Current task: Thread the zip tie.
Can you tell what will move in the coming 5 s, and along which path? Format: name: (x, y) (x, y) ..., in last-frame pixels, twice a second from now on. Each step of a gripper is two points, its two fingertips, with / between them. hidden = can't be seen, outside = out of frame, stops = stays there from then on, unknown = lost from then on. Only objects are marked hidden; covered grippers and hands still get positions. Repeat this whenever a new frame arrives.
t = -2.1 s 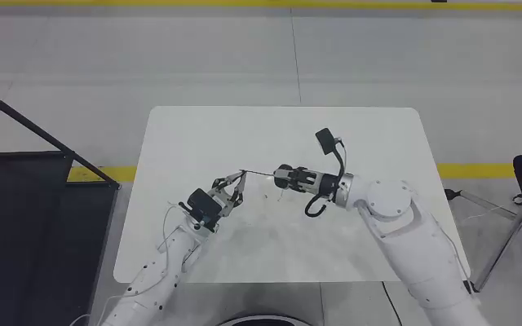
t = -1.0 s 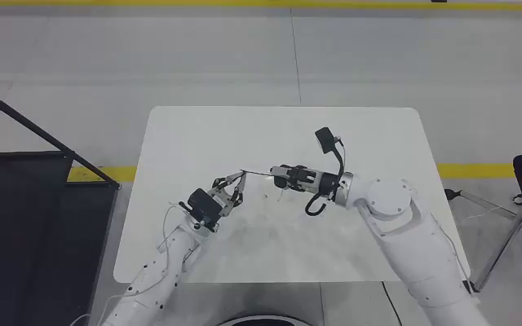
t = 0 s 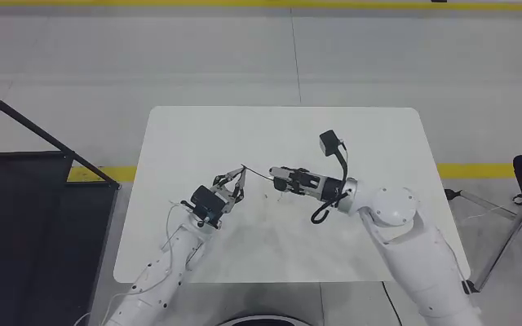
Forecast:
black zip tie: (259, 174) (260, 175) (261, 175) (261, 175) (261, 176) (261, 178) (261, 176) (263, 176) (261, 176) (257, 165) (256, 161)
black zip tie: (241, 175) (244, 177) (245, 177) (247, 179) (249, 181) (245, 178) (250, 183) (250, 183) (248, 178) (254, 173) (259, 173)
robot's left gripper: (245, 166)/(245, 166) (248, 167)/(249, 168) (249, 168)/(249, 168) (252, 170)/(253, 170) (254, 172)/(254, 172) (250, 169)/(250, 169) (256, 175)/(256, 175) (255, 174)/(255, 175) (251, 168)/(252, 168) (253, 162)/(253, 162) (255, 161)/(256, 161)
robot's right gripper: (271, 169)/(276, 177) (267, 174)/(270, 177) (265, 176)/(268, 178) (266, 177)/(266, 177) (266, 178)/(266, 178) (265, 178)/(265, 178) (265, 176)/(266, 176) (266, 174)/(268, 176) (274, 171)/(285, 181) (278, 181)/(284, 181) (283, 183)/(286, 180)

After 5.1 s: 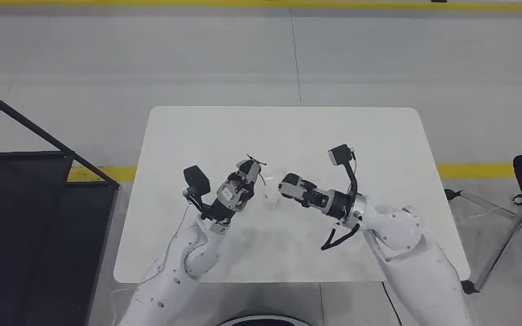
robot's right gripper: (281, 186)/(284, 182) (275, 185)/(278, 182) (265, 183)/(270, 181) (266, 180)/(269, 179) (268, 175)/(272, 175) (267, 175)/(271, 175) (268, 177)/(269, 177) (269, 177)/(269, 176) (266, 178)/(272, 177) stops

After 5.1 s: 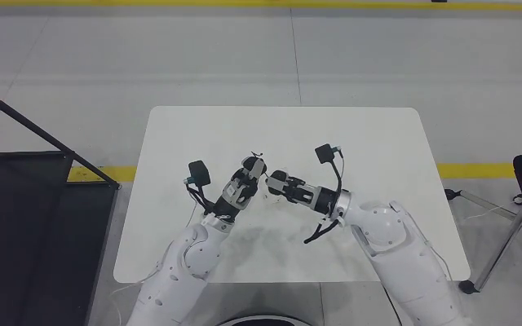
black zip tie: (256, 154) (256, 154) (257, 155) (257, 155) (257, 155) (257, 155) (257, 154) (257, 142) (257, 148) (253, 166) (257, 171)
black zip tie: (265, 173) (265, 173) (266, 173) (266, 173) (266, 173) (266, 173) (267, 172) (271, 163) (272, 168) (273, 184) (275, 190)
robot's left gripper: (261, 158)/(261, 158) (262, 158)/(262, 158) (261, 158)/(261, 158) (261, 158)/(262, 159) (261, 158)/(261, 158) (262, 159)/(262, 159) (261, 158)/(264, 160) (259, 158)/(269, 165) (242, 153)/(249, 159) (249, 162)/(249, 169) (253, 166)/(243, 167)
robot's right gripper: (266, 180)/(269, 179) (267, 180)/(267, 180) (268, 179)/(268, 179) (267, 178)/(269, 178) (267, 178)/(270, 177) (269, 177)/(269, 177) (270, 176)/(270, 176) (274, 168)/(274, 168) (280, 169)/(280, 169) (286, 196)/(286, 196) (287, 198)/(287, 198)

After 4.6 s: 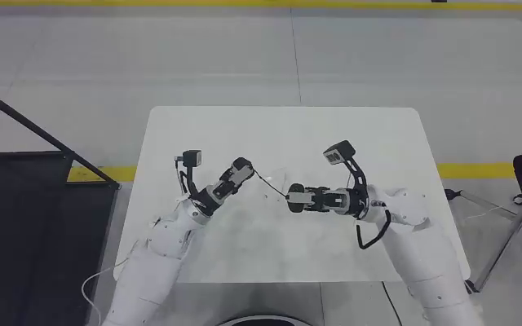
black zip tie: (252, 169) (259, 172) (250, 173) (253, 173) (255, 173) (257, 173) (259, 178) (260, 186) (260, 185) (261, 182) (263, 179)
black zip tie: (273, 187) (275, 191) (270, 192) (270, 191) (269, 190) (269, 188) (275, 187) (285, 186) (290, 185) stops
robot's left gripper: (248, 163)/(249, 169) (255, 170)/(238, 169) (263, 180)/(238, 174) (262, 179)/(245, 176) (259, 178)/(248, 176) (253, 177)/(252, 177) (255, 181)/(254, 181) (256, 184)/(256, 184) (253, 185)/(253, 185) stops
robot's right gripper: (286, 196)/(286, 196) (287, 199)/(287, 199) (283, 200)/(283, 200) (283, 197)/(282, 197) (281, 197)/(281, 197) (281, 196)/(281, 196) (289, 191)/(289, 191) (300, 186)/(299, 186) (307, 182)/(307, 182) (312, 181)/(312, 181) (316, 181)/(315, 181)

